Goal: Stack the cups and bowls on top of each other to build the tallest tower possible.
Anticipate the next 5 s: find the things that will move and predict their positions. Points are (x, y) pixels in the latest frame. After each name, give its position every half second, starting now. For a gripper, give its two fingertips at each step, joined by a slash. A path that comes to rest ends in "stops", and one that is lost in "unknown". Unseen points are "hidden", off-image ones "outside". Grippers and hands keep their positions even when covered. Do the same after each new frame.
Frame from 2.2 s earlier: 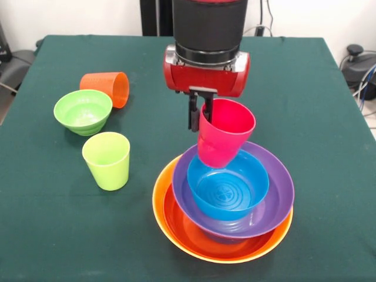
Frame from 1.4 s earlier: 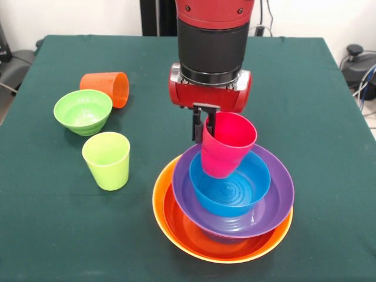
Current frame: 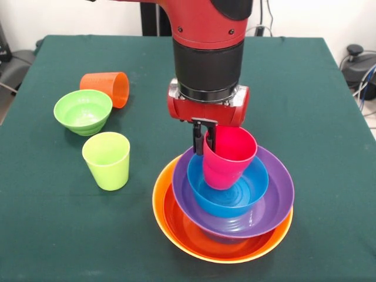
pink cup: (229, 156) (231, 164) (226, 172) (222, 175) stops
gripper: (207, 155)/(207, 155) (209, 161)/(209, 161) (221, 172)/(193, 167) (220, 174)/(192, 169) (221, 171)/(192, 166) (211, 140)/(179, 135) (159, 119)/(126, 113) (96, 114)/(70, 106) (82, 112)/(61, 105) (89, 114)/(69, 108) (102, 118)/(82, 113)

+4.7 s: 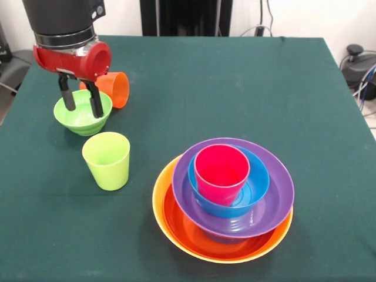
gripper: (95, 116)/(75, 110) (112, 122)/(91, 118) (129, 132)/(108, 128) (123, 136)/(102, 133) (123, 138)/(103, 135) (122, 140)/(101, 138) (108, 152)/(87, 148) (101, 160)/(81, 156) (90, 159)/(70, 155) (92, 157)/(73, 153) (105, 153)/(86, 150)

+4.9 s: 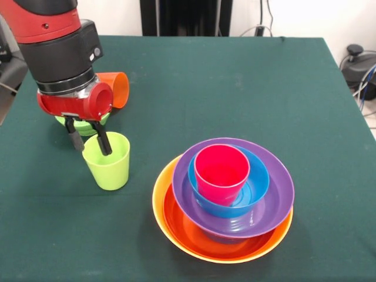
gripper: (104, 153)/(85, 150) (99, 151)/(78, 148) (88, 146)/(67, 143) (77, 140)/(56, 136) (74, 137)/(52, 133) (87, 133)/(66, 130) (98, 132)/(77, 130) (99, 133)/(78, 130) (94, 130)/(72, 127) (89, 124)/(67, 121) (104, 131)/(82, 129)

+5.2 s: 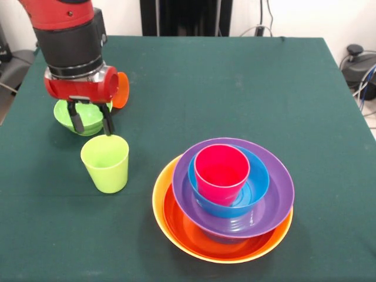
lime green cup: (106, 163) (109, 162) (108, 164) (120, 162) (128, 159) (128, 141) (138, 110) (179, 115) (207, 138) (197, 138) (185, 134)
gripper: (107, 133)/(85, 131) (120, 150)/(99, 148) (120, 155)/(99, 154) (105, 157)/(105, 157) (113, 158)/(113, 158) (106, 134)/(106, 134) (105, 99)/(105, 99) (154, 104)/(154, 104) (185, 136)/(185, 136) (177, 135)/(177, 135) (160, 130)/(160, 130)

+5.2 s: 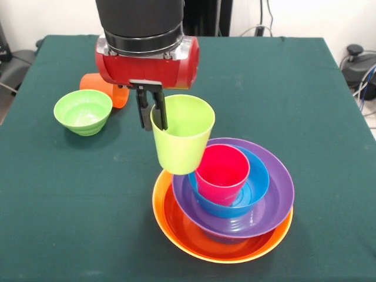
lime green cup: (182, 133) (171, 126) (185, 112) (206, 107) (211, 113) (207, 118) (208, 119) (213, 121) (222, 124) (227, 123) (223, 124)
gripper: (158, 129)/(158, 129) (146, 121)/(146, 121) (159, 104)/(159, 104) (184, 100)/(184, 100) (186, 107)/(186, 107) (179, 112)/(179, 112) (180, 110)/(180, 110) (187, 113)/(187, 113) (199, 116)/(199, 116) (203, 116)/(203, 116) (198, 115)/(198, 115)

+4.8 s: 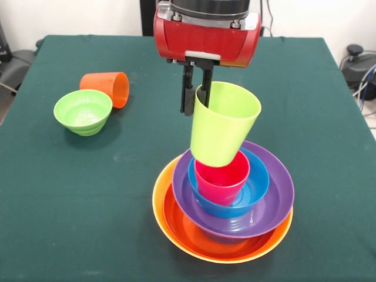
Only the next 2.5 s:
lime green cup: (223, 123) (223, 126) (228, 129) (231, 132) (232, 135) (232, 136)
gripper: (200, 115)/(200, 115) (197, 117)/(197, 117) (200, 121)/(200, 121) (205, 123)/(205, 123) (206, 127)/(206, 127) (208, 127)/(208, 127)

